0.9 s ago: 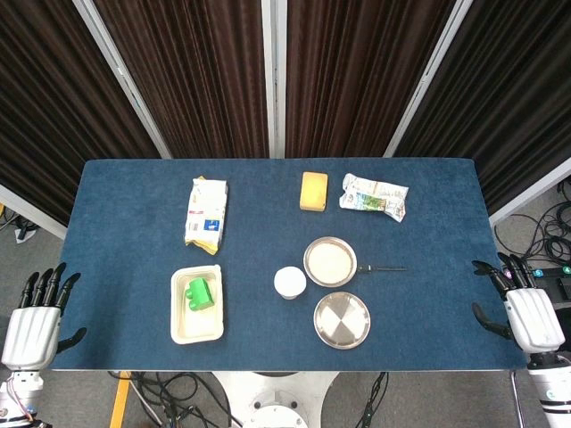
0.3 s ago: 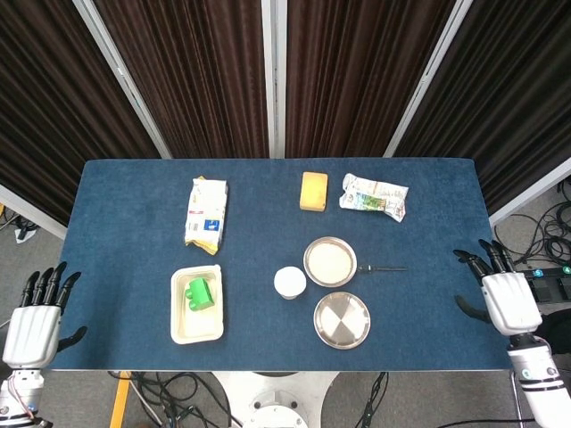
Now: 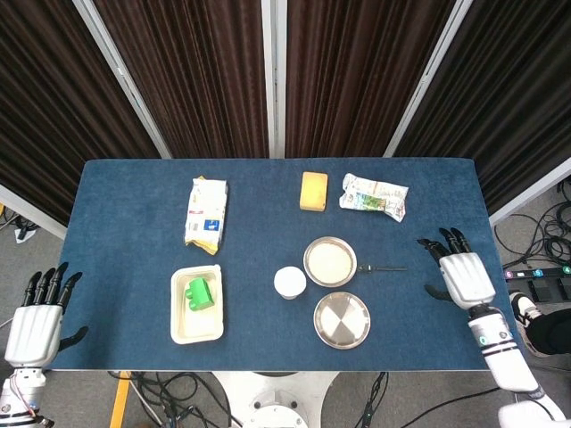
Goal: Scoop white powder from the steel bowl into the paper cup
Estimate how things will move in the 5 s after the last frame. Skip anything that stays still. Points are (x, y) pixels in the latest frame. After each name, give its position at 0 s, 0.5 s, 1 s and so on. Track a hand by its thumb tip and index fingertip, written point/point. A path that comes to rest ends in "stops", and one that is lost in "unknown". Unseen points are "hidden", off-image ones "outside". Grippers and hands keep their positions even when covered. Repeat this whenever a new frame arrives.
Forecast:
metal spoon: (383, 268) (383, 268) (383, 268) (383, 268) (383, 268) (384, 267) (383, 262) (355, 259) (343, 259) stops
left robot hand: (87, 328)/(80, 274) (83, 329)/(75, 274) (85, 328)/(77, 274) (84, 329)/(76, 275) (83, 330)/(75, 276) (82, 330)/(74, 275) (80, 329)/(72, 275) (78, 330)/(69, 275) stops
right robot hand: (426, 286)/(418, 241) (393, 275)/(387, 256) (390, 273)/(385, 261) (389, 272)/(385, 263) (387, 272)/(383, 264) (388, 270)/(385, 263) (388, 265)/(383, 257) (357, 260)/(351, 253) (342, 261)/(336, 254) (341, 261)/(336, 254) (347, 258)/(340, 250)

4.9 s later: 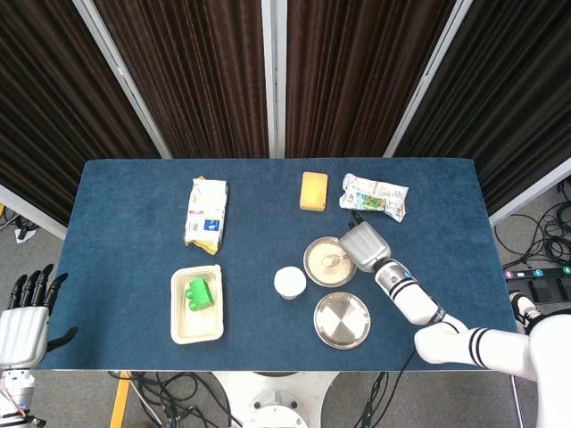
metal spoon: (348, 256) (329, 258) (309, 269) (300, 261) (298, 262) (299, 262) (325, 288) (344, 311) (341, 318) stops
right robot hand: (350, 258)/(344, 251) (334, 258)/(326, 250) (309, 270)/(303, 262) (306, 262)/(299, 251) (306, 264)/(297, 254) (306, 264)/(297, 257) (330, 289)/(322, 279) (348, 311)/(341, 300) (345, 317)/(338, 305) (385, 307)/(379, 280) (442, 294)/(439, 248)

